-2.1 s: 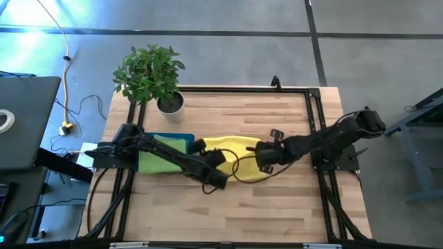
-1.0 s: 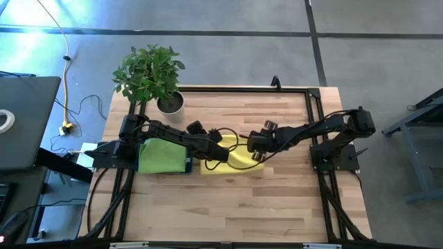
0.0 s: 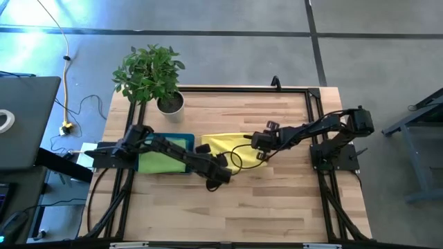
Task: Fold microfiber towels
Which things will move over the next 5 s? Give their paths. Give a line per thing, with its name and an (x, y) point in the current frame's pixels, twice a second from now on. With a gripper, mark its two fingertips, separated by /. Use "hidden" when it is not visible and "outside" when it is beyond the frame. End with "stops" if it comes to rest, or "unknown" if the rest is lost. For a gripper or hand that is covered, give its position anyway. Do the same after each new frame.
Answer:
yellow microfiber towel: (234, 151) (234, 154) (233, 156) (232, 158) (231, 159) (233, 160) (237, 160) (242, 158) (247, 157) stops
robot's left gripper: (209, 162)/(210, 167) (211, 174)/(212, 178) (212, 175)/(213, 178) (212, 178)/(212, 181) (212, 179)/(212, 182) (233, 189)/(234, 193) (236, 190)/(236, 194) (216, 196)/(216, 199) (214, 197)/(215, 201) (214, 198)/(214, 201) (212, 200)/(212, 204)
robot's right gripper: (260, 143)/(261, 139) (263, 136)/(265, 131) (250, 151)/(252, 146) (250, 147)/(252, 143) (252, 137)/(254, 132) (251, 164)/(253, 159) (254, 159)/(257, 155) (263, 156)/(266, 151) (267, 158)/(270, 153) (252, 189)/(252, 184) (249, 196)/(248, 189)

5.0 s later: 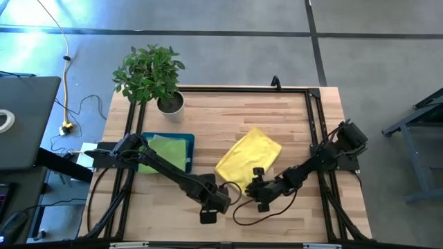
yellow microfiber towel: (248, 160) (250, 165) (252, 168) (253, 172) (254, 176) (250, 185) (245, 189) (245, 181) (245, 178) stops
robot's left gripper: (212, 200)/(212, 204) (216, 195)/(216, 199) (225, 195)/(224, 200) (225, 193)/(222, 202) (223, 192)/(222, 197) (225, 219)/(225, 219) (231, 195)/(231, 195) (233, 174)/(233, 175) (233, 167)/(233, 168) (232, 154)/(233, 160) (225, 158)/(225, 163)
robot's right gripper: (249, 196)/(248, 189) (249, 197)/(249, 196) (251, 202)/(251, 202) (252, 205)/(252, 205) (253, 208)/(253, 208) (260, 220)/(260, 220) (259, 206)/(259, 206) (261, 175)/(261, 175) (261, 176)/(263, 170) (257, 183)/(259, 178) (255, 187)/(256, 181)

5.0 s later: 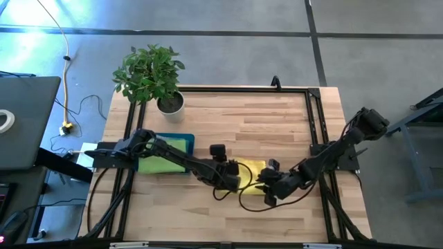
yellow microfiber towel: (244, 177) (247, 173) (250, 171) (251, 170) (252, 170) (252, 170) stops
robot's left gripper: (225, 158)/(225, 163) (217, 182)/(218, 187) (215, 189)/(215, 194) (215, 188)/(216, 193) (217, 187)/(218, 193) (224, 183)/(226, 188) (239, 186)/(241, 191) (240, 182)/(243, 186) (239, 175)/(243, 178) (229, 171)/(234, 174) (227, 169)/(237, 173)
robot's right gripper: (255, 187)/(256, 181) (259, 171)/(261, 166) (264, 157)/(267, 152) (270, 157)/(272, 152) (275, 155)/(276, 150) (279, 161)/(278, 156) (276, 154)/(277, 149) (277, 147)/(278, 142) stops

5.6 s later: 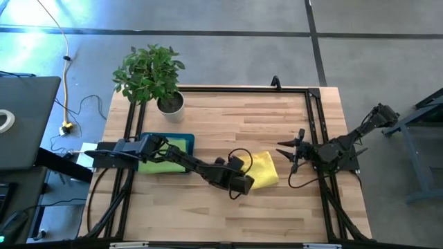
yellow microfiber towel: (257, 171) (233, 165) (209, 160) (186, 155) (166, 151) stops
robot's left gripper: (237, 170)/(240, 172) (235, 173)/(236, 173) (209, 159)/(209, 159) (182, 145)/(182, 145) (157, 144)/(157, 144) (148, 140)/(150, 143) (168, 131)/(173, 140) (184, 137)/(189, 146) (196, 131)/(199, 140) (182, 126)/(185, 134) (178, 127)/(181, 134)

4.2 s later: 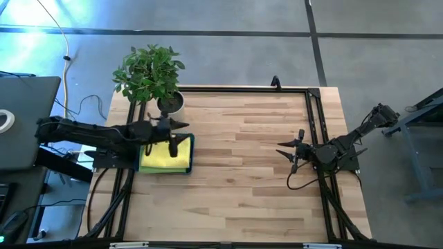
robot's left gripper: (191, 126)/(193, 134) (180, 126)/(182, 133) (178, 128)/(181, 134) stops

